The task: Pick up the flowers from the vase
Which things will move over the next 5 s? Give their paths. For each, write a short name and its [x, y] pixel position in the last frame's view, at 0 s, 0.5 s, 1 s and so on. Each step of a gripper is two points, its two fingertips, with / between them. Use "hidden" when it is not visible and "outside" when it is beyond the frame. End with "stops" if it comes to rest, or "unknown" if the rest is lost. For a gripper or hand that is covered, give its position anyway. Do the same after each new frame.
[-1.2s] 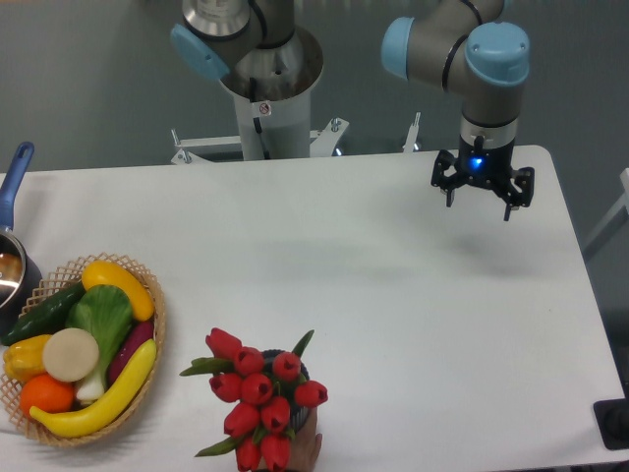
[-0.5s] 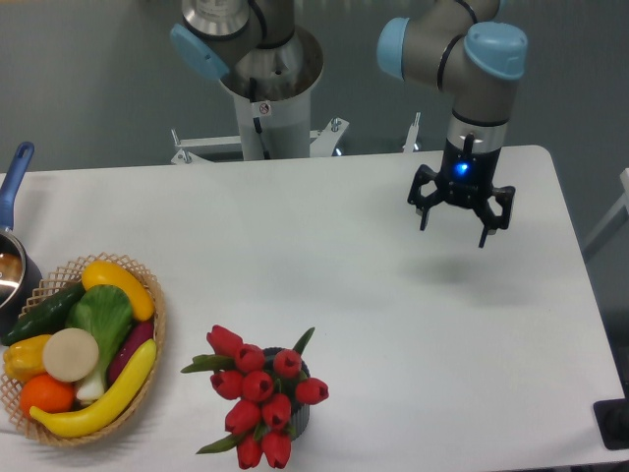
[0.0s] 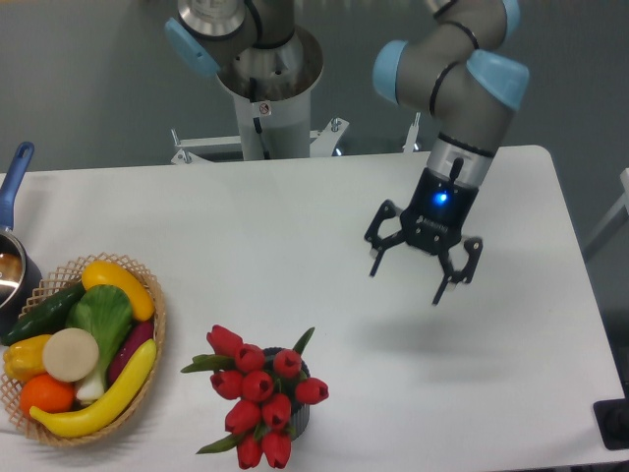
red tulip bouquet: [260, 395] [260, 395] [260, 395] [260, 395] [259, 396] [263, 397] [280, 381] [303, 349] [337, 314] [381, 283] [442, 303]
gripper: [434, 296]/[377, 272] [390, 337]/[335, 297] [352, 380]/[301, 333] [321, 404]/[274, 353] [283, 406]/[251, 368] [271, 389]/[268, 386] [275, 372]/[274, 371] [294, 347]/[292, 345] [317, 321]/[315, 317] [358, 291]/[353, 286] [412, 308]/[402, 300]

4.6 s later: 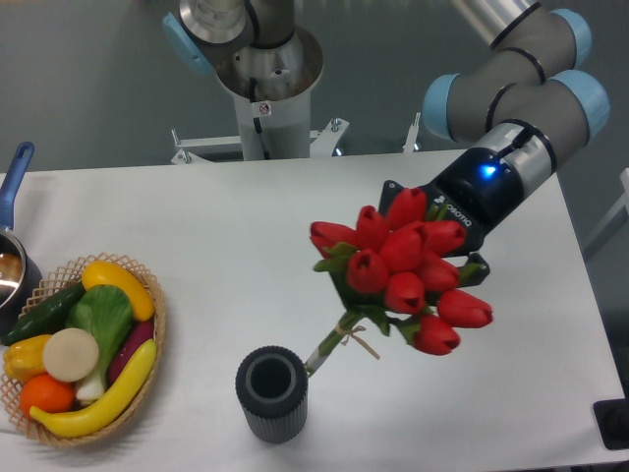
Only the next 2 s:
red tulip bouquet: [395, 278] [456, 310] [503, 300] [535, 289] [545, 279]
gripper: [369, 290]/[364, 284] [430, 321]/[418, 313] [490, 317]/[476, 312] [519, 282]/[506, 280] [530, 258]/[519, 257]

